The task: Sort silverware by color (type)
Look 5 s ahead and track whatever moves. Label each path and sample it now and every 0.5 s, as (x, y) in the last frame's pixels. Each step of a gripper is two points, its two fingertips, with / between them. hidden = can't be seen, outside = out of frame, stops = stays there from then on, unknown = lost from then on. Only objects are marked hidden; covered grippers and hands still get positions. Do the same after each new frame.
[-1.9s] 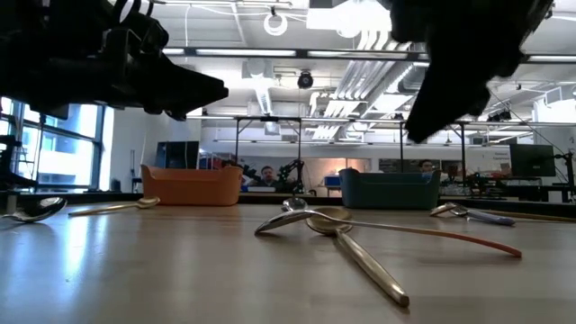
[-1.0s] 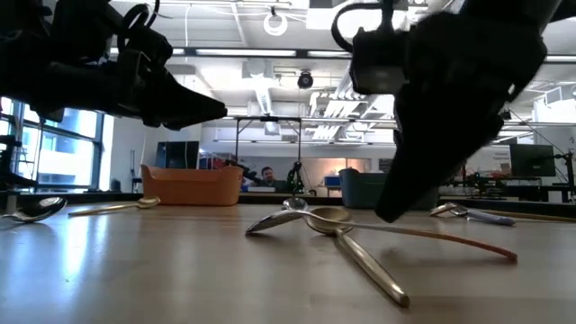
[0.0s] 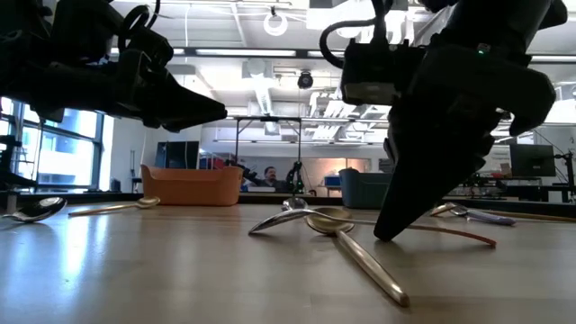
silver spoon with red handle: (364, 226) (342, 95) (301, 111) (265, 101) (241, 79) (257, 67) (265, 68) (265, 68) (263, 68) (257, 74) (233, 100)
robot's left gripper: (226, 114)/(223, 109) (227, 109)/(224, 104) (229, 103)/(227, 98) (231, 80)/(230, 71) (229, 79)/(233, 72) (226, 83)/(231, 71) (261, 58)/(267, 44) (267, 51)/(269, 47) (268, 50)/(268, 50) (263, 51)/(263, 50) (242, 79)/(242, 79)
robot's right gripper: (391, 235)/(390, 235) (357, 104)/(357, 104) (293, 118)/(293, 118) (263, 90)/(264, 90) (237, 84)/(238, 84) (262, 77)/(262, 77) (267, 76)/(267, 76) (265, 73)/(266, 73) (264, 74)/(267, 75) (265, 78)/(275, 80) (268, 109)/(278, 108)

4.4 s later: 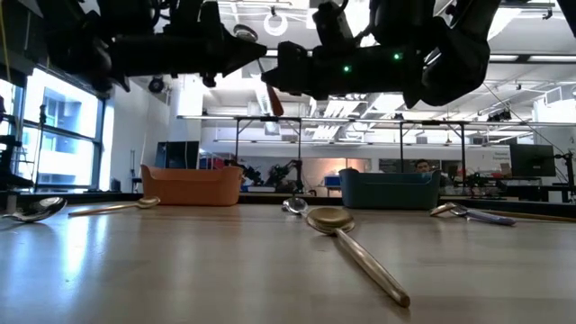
silver spoon with red handle: (262, 68) (237, 94) (213, 120) (195, 146) (201, 168) (198, 174) hidden hidden hidden hidden hidden
robot's left gripper: (265, 51)/(265, 50) (248, 65)/(248, 65) (212, 110)/(212, 110) (214, 147)/(214, 147) (208, 175)/(208, 175) (199, 181)/(199, 181) (196, 179)/(196, 182) (218, 161)/(220, 162) (219, 143)/(220, 143) (224, 132)/(224, 131) (224, 132)/(224, 131)
robot's right gripper: (265, 77)/(274, 79) (267, 101)/(277, 101) (296, 129)/(297, 129) (324, 125)/(325, 125) (329, 118)/(329, 118) (329, 119)/(329, 119) (329, 119)/(329, 119) (334, 116)/(334, 116) (359, 119)/(359, 119) (425, 143)/(428, 143) (487, 186)/(488, 185)

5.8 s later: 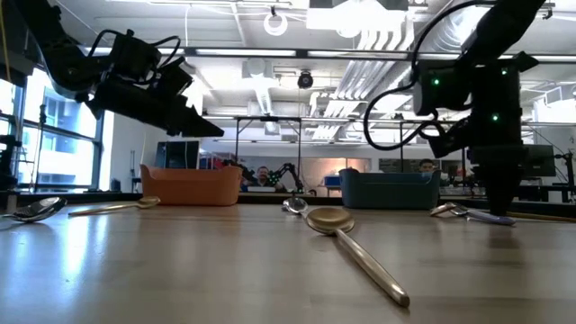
slender gold utensil: (498, 213) (498, 213) (433, 162) (394, 158) (393, 177) hidden hidden hidden hidden hidden hidden
robot's left gripper: (224, 133)/(224, 133) (225, 133)/(225, 133) (226, 132)/(226, 132) (227, 131)/(227, 131) (226, 133)/(226, 133) (227, 135)/(227, 135) (229, 136)/(229, 136) (231, 132)/(231, 131) (235, 129)/(235, 129) (260, 118)/(260, 118) (288, 161)/(289, 161)
robot's right gripper: (501, 221)/(500, 216) (503, 224)/(502, 223) (453, 167)/(453, 166) (389, 156)/(389, 156) (389, 183)/(389, 183) (396, 169)/(397, 167) (366, 150)/(366, 150) (346, 107)/(346, 107) (358, 95)/(358, 95) (362, 99)/(362, 99) (374, 133)/(374, 133)

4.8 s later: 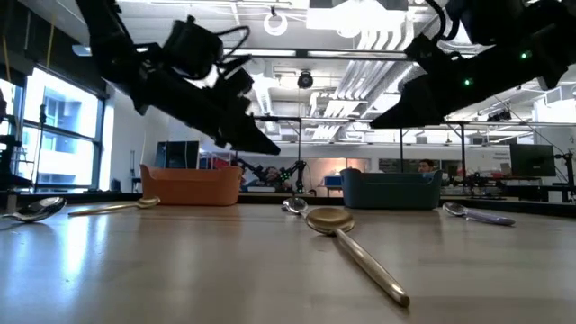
knife with gray handle: (289, 206) (291, 206) (293, 205) (295, 205) (292, 204) (279, 198) (282, 207) stops
robot's left gripper: (278, 151)/(279, 151) (289, 177)/(292, 177) (288, 196)/(300, 198) (285, 208)/(292, 211) (283, 206)/(284, 207) (275, 184)/(275, 184) (259, 175)/(259, 175) (248, 173)/(248, 173) stops
robot's right gripper: (371, 125)/(371, 125) (373, 131)/(373, 131) (375, 133)/(375, 133) (375, 133)/(375, 133) (375, 133)/(375, 133) (374, 144)/(374, 144) (340, 167)/(343, 164) (322, 198)/(330, 200) (322, 205)/(334, 209) (325, 205)/(327, 206) (323, 186)/(323, 186)

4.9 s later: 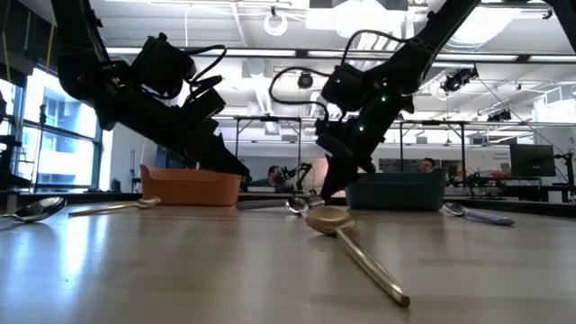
knife with gray handle: (282, 203) (287, 204) (287, 204) (289, 204) (296, 205) (304, 205) (308, 191) (349, 129) hidden hidden hidden
robot's right gripper: (324, 197)/(324, 197) (334, 172)/(334, 172) (301, 171)/(303, 170) (296, 199)/(298, 198) (301, 204)/(302, 203) (316, 209)/(316, 209) (319, 207)/(319, 207) (344, 131)/(344, 131) (528, 49)/(528, 49) outside outside

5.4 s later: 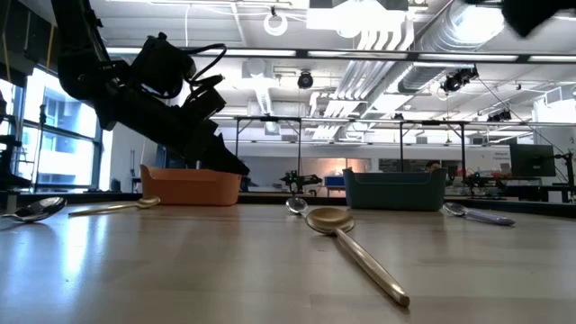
gold spoon: (118, 207) (118, 207) (118, 207) (118, 207) (118, 207) (118, 207) (118, 207) (118, 207) (118, 207) (127, 204) (163, 190)
robot's left gripper: (248, 172)/(248, 172) (248, 172)/(248, 172) (248, 172)/(248, 172) (246, 176)/(246, 176) (211, 169)/(211, 169) (142, 187)/(143, 187) (138, 184)/(147, 185) (135, 187)/(146, 187) (124, 202)/(136, 201) (124, 212)/(124, 212) (198, 171)/(198, 171)
robot's right gripper: outside (433, 165)/(433, 165) (437, 181)/(437, 181) (427, 143)/(427, 143) (379, 94)/(379, 94) (372, 68)/(372, 68) (372, 68)/(372, 68) (371, 52)/(371, 52) (367, 33)/(367, 33) (363, 47)/(363, 47) (352, 101)/(352, 101)

